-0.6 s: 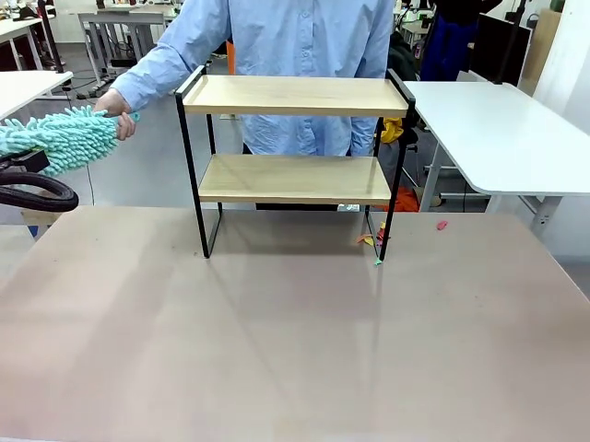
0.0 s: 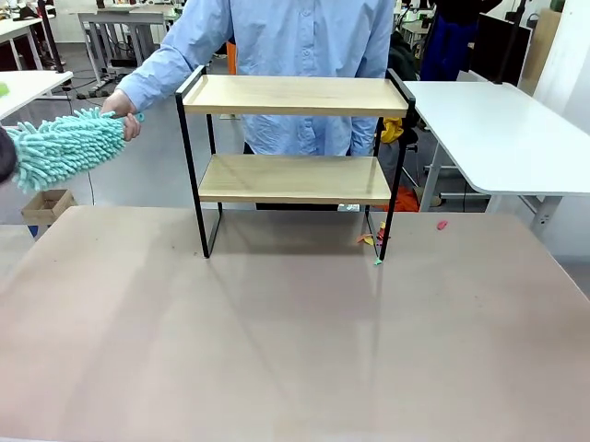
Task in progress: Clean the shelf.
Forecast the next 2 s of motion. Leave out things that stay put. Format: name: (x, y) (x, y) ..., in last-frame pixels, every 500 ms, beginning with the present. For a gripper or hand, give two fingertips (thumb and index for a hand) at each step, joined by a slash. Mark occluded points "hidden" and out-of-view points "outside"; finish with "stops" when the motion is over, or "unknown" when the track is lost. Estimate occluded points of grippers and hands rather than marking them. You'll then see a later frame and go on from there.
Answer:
teal microfiber duster: (68, 147) (76, 149) (89, 150) (123, 168) hidden
human hand: (102, 113)/(124, 135) (112, 113)/(134, 137) (126, 117)/(146, 139) (134, 129)/(147, 144) outside
robot's left gripper: (7, 89)/outside outside outside stops

